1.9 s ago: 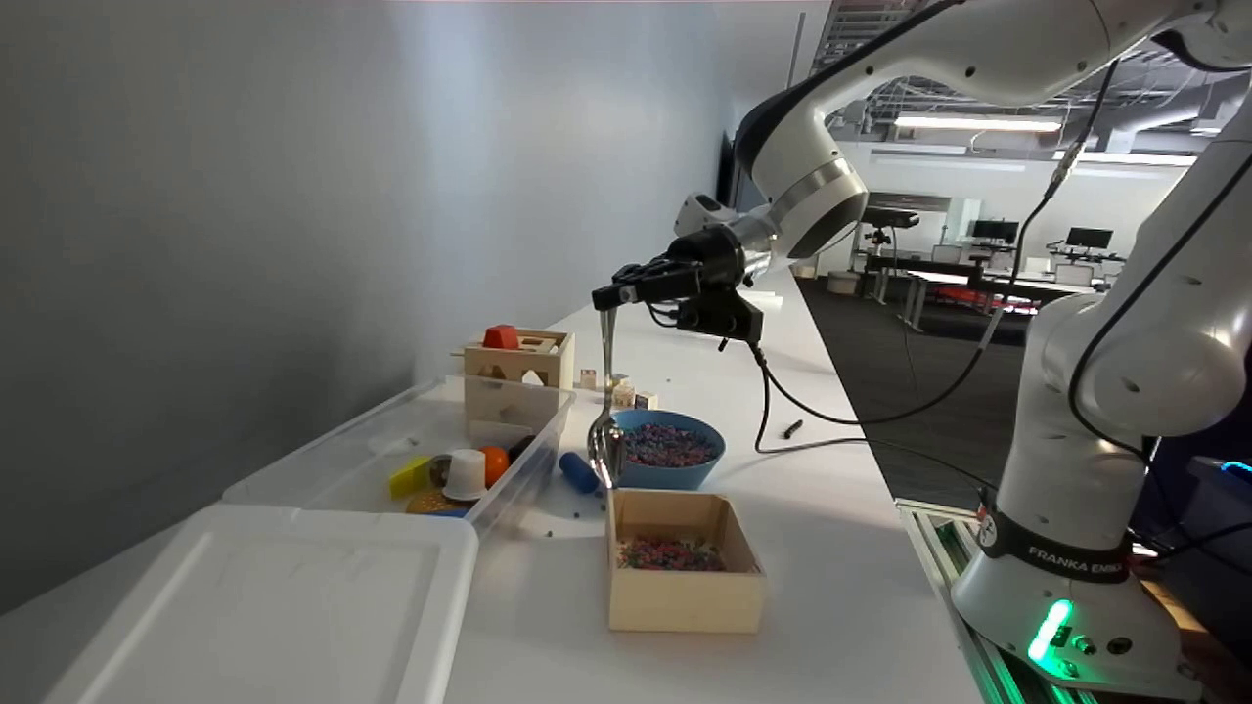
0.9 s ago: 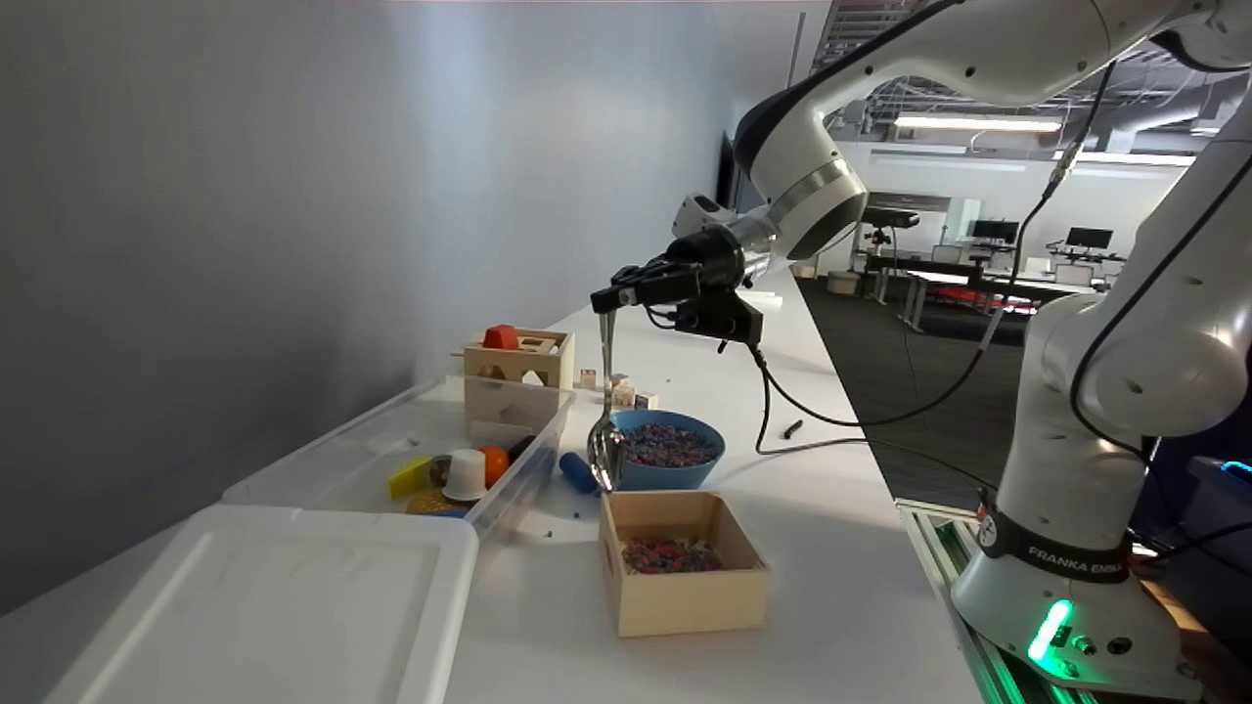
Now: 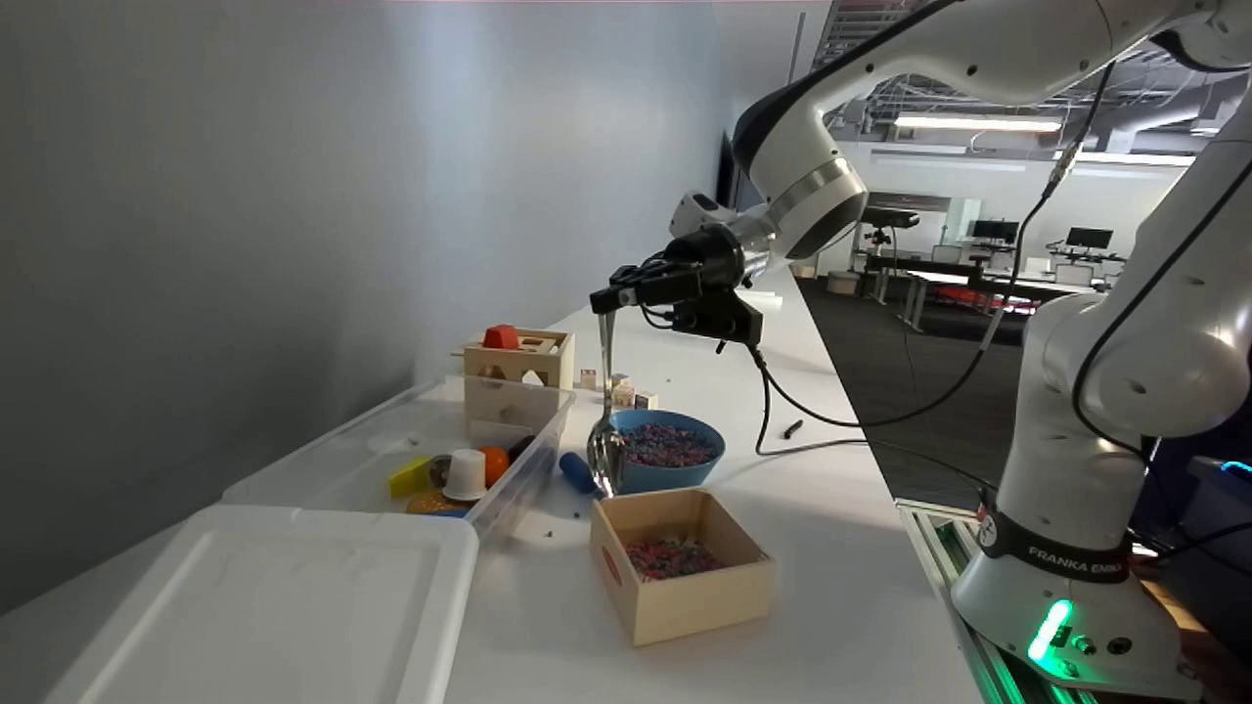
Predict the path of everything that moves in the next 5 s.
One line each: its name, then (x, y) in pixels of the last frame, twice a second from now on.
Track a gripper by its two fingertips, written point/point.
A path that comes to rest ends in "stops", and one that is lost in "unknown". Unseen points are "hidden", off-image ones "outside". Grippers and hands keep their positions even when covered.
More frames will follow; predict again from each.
wooden box with colorful beads: (679, 565) (679, 565) (679, 565) (679, 565) (679, 565) (679, 565) (679, 565) (679, 565) (679, 565) (681, 567) (718, 579)

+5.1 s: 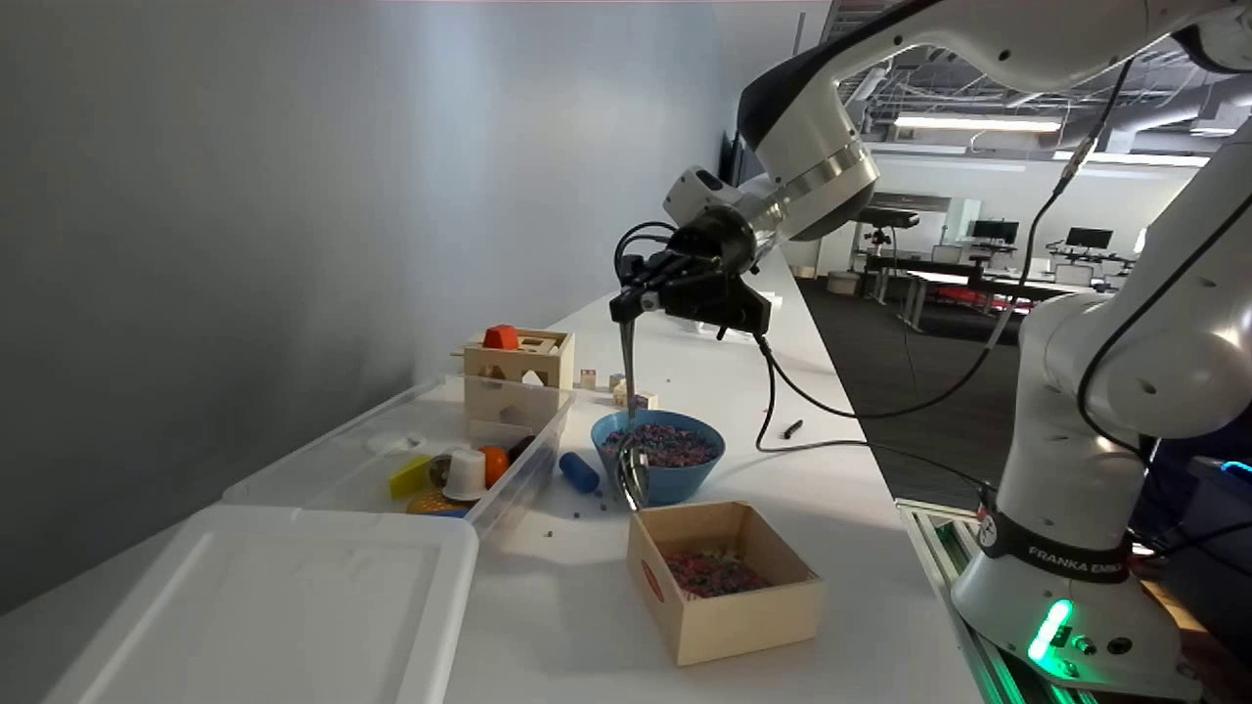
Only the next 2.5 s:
metal spoon: (630, 424) (630, 379) (636, 342) (653, 385) (648, 405) (646, 421)
gripper: (619, 319)/(623, 319) (638, 294)/(641, 295) (634, 254)/(636, 255) (649, 310)/(649, 310) (635, 339)/(638, 338) (648, 267)/(649, 275)

